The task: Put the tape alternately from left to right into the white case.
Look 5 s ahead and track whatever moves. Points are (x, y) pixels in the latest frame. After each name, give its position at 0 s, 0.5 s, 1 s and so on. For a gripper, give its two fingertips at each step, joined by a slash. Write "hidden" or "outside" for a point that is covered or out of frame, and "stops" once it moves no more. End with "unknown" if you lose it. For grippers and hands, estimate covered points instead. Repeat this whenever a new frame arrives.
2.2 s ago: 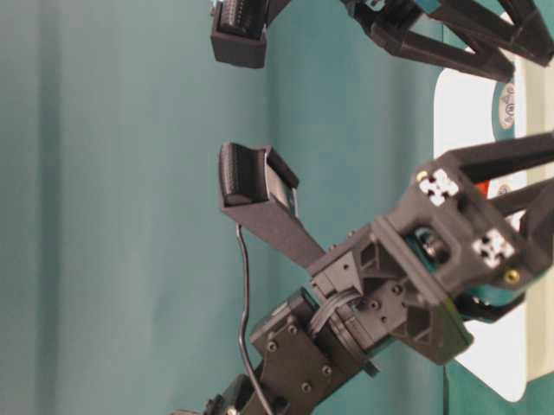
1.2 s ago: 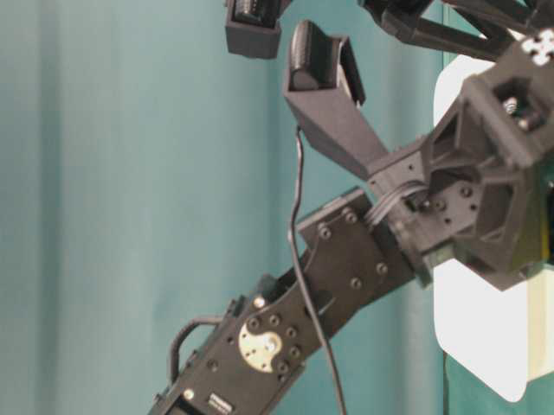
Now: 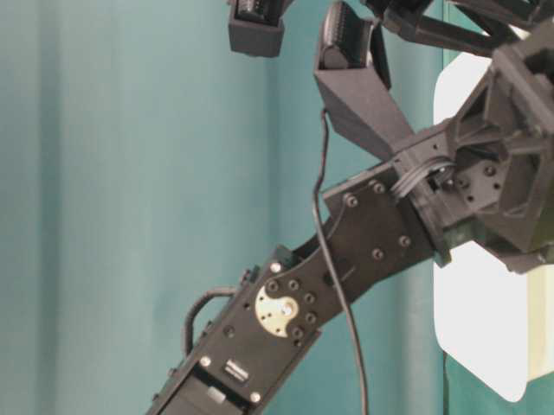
black tape roll: hidden hidden hidden (551, 159) (498, 242) (495, 298) (483, 311) (490, 313) (504, 309) stops
robot's left gripper: outside outside outside (536, 175)/(539, 171) (465, 247)/(466, 244) (467, 306)/(468, 303) (448, 317)/(449, 315) (455, 319)/(456, 317) (454, 331)/(479, 304) (444, 333)/(468, 309) (450, 351)/(481, 345)

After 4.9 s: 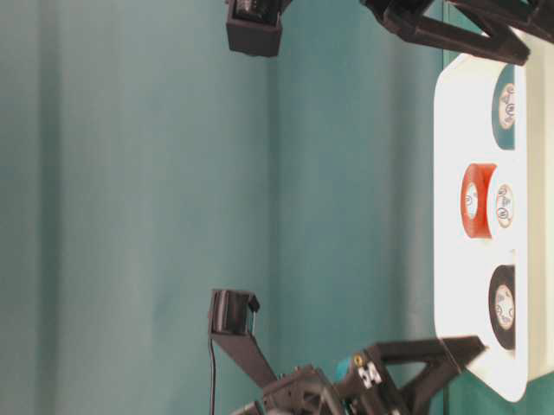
robot's left gripper: (444, 347)/(473, 337) (485, 379)/(534, 402) (524, 405)/outside (528, 403)/outside (525, 398)/outside (525, 397)/outside (526, 397)/outside (526, 396)/outside (528, 397)/outside (529, 398)/outside (531, 399)/outside
robot's right gripper: outside/(516, 63) outside/(516, 63) outside/(516, 63) outside/(518, 62) outside/(552, 45) outside outside outside outside outside outside

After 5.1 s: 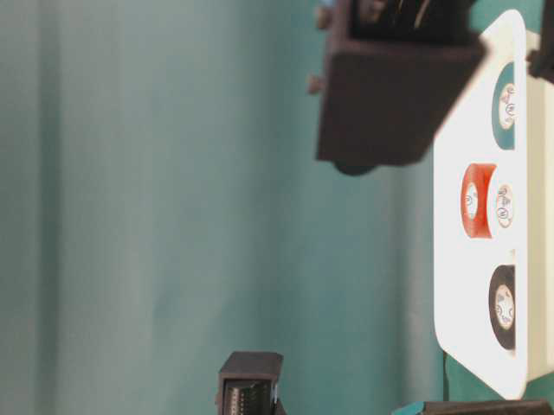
blue tape roll: hidden hidden hidden (498, 124) (464, 128) (443, 121) (445, 116) (454, 119) (467, 122) (480, 125) (481, 126)
robot's right gripper: outside outside outside (498, 131)/(481, 131) (439, 144)/(429, 138) (414, 135)/(407, 126) (432, 124)/(425, 115) (430, 124)/(423, 115) (433, 139)/(414, 113) (439, 135)/(418, 109) (445, 133)/(419, 118)

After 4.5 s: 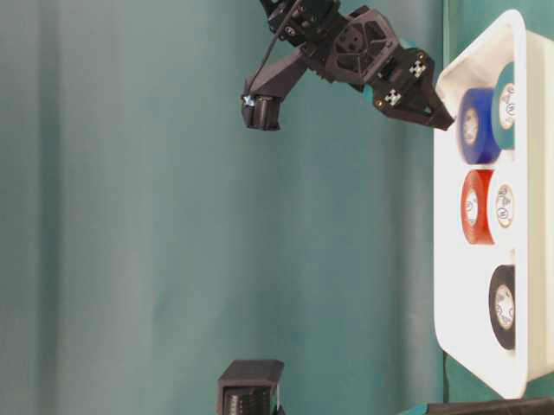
robot's left gripper: (534, 397)/outside (534, 397)/outside (534, 397)/outside (534, 397)/outside outside outside outside outside outside outside outside
robot's right gripper: (439, 135)/(418, 109) (445, 133)/(419, 118) (487, 89)/(446, 104) (522, 59)/(473, 88) (522, 59)/(473, 88) (521, 60)/(473, 90) (529, 54)/(479, 85) (533, 49)/(483, 81) stops

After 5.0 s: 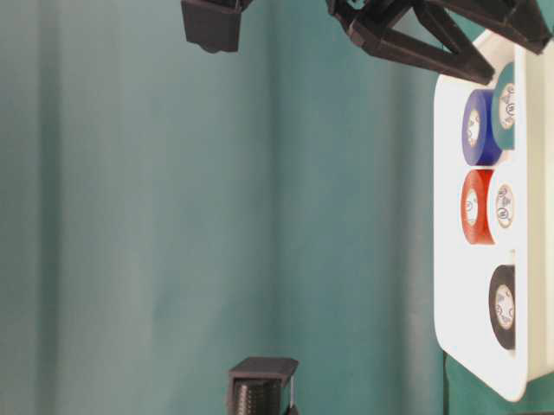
yellow tape roll: hidden (517, 360) (468, 332) (436, 304) (437, 291) (457, 290) (478, 289) stops
robot's left gripper: outside (510, 358)/(513, 358) (443, 327)/(445, 326) (419, 306)/(421, 304) (420, 296)/(421, 294) (432, 296)/(433, 294) (423, 311)/(443, 278) (413, 316)/(432, 282) (410, 323)/(432, 299) (437, 304)/(473, 301) (470, 308)/(524, 329)
robot's right gripper: (534, 48)/(483, 81) (534, 48)/(483, 81) (534, 48)/(483, 81) (535, 47)/(484, 80) (545, 47)/(493, 80) stops

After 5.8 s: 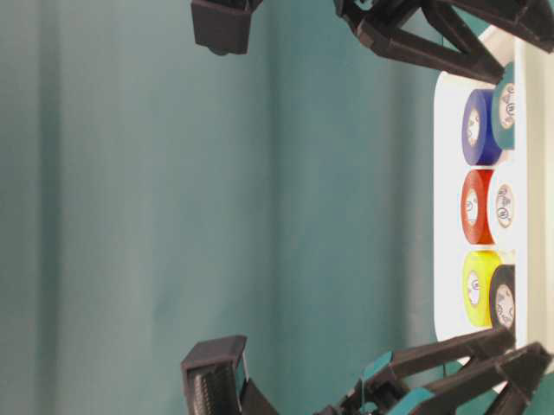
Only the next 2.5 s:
robot's left gripper: (486, 326)/(547, 358) (469, 347)/(525, 386) (456, 381)/outside (428, 409)/outside outside outside
robot's right gripper: (545, 46)/(493, 80) (521, 34)/(473, 69) outside/(438, 19) outside outside outside

